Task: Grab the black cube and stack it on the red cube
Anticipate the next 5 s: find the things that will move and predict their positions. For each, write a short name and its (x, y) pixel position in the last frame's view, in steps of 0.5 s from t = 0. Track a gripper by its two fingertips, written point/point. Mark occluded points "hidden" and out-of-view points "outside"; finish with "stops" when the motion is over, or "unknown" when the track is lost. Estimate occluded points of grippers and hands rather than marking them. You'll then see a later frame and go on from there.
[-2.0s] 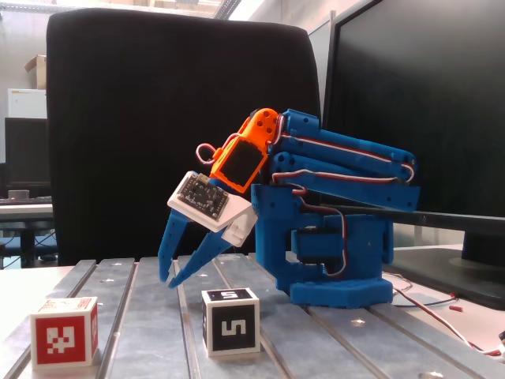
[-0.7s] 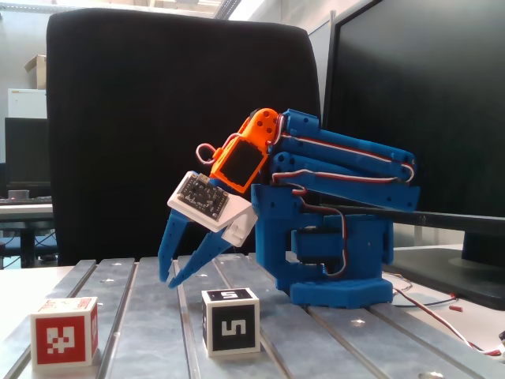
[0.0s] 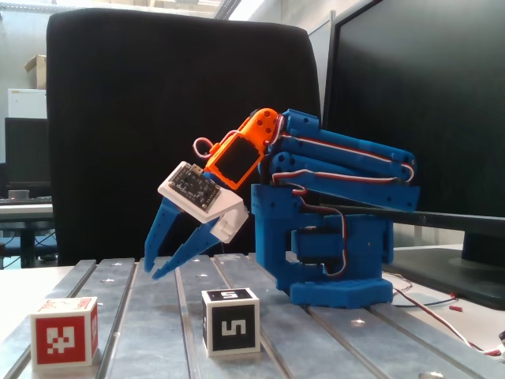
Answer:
gripper: (131, 268)/(131, 268) (128, 251)/(128, 251) (124, 259)/(123, 258) (169, 272)/(167, 272) (191, 277)/(185, 277) (208, 288)/(134, 291) (210, 296)/(132, 299) (210, 311)/(132, 314) (209, 324)/(130, 325) (210, 327)/(132, 329) (209, 333)/(131, 333)

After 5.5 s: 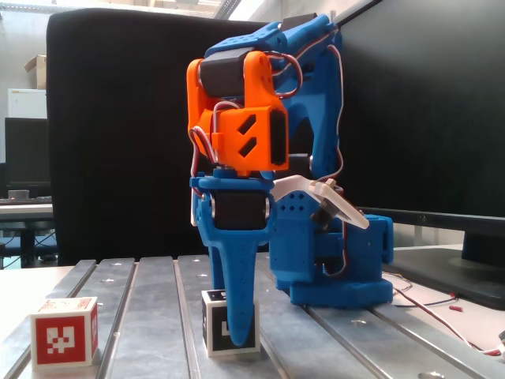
black cube: (230, 321) (230, 321) (230, 321) (229, 317) (227, 305) (201, 268) (158, 260) (119, 260) (84, 265) (62, 267) (63, 270)
gripper: (209, 335)/(150, 335) (209, 335)/(155, 335) (209, 335)/(155, 335) (209, 335)/(162, 335) (207, 331)/(159, 331) (180, 285)/(132, 285) (147, 271)/(99, 270) (91, 276)/(40, 274) (63, 282)/(11, 281) (64, 287)/(12, 287) (64, 289)/(12, 289)

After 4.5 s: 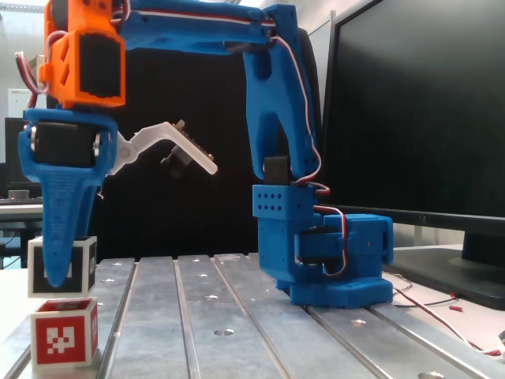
black cube: (62, 267) (63, 270) (64, 278) stops
gripper: (64, 287)/(12, 287) (64, 289)/(12, 289) (68, 298)/(16, 299) (68, 298)/(2, 299) (66, 280)/outside (58, 236)/outside (60, 236)/(32, 231) (61, 257)/(65, 253) (73, 256)/(78, 254) (87, 254)/(92, 253) (105, 256)/(109, 255)

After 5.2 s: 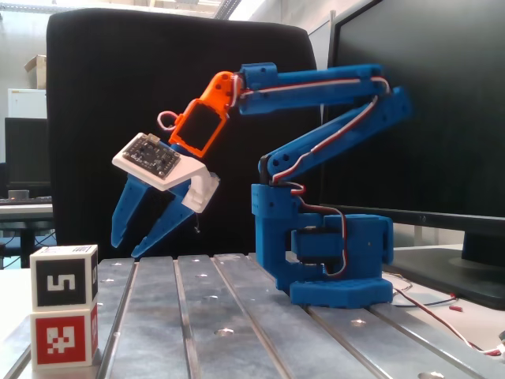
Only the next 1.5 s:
gripper: (109, 252)/(114, 250) (115, 252)/(119, 251) (128, 263)/(133, 261) (137, 270)/(142, 269)

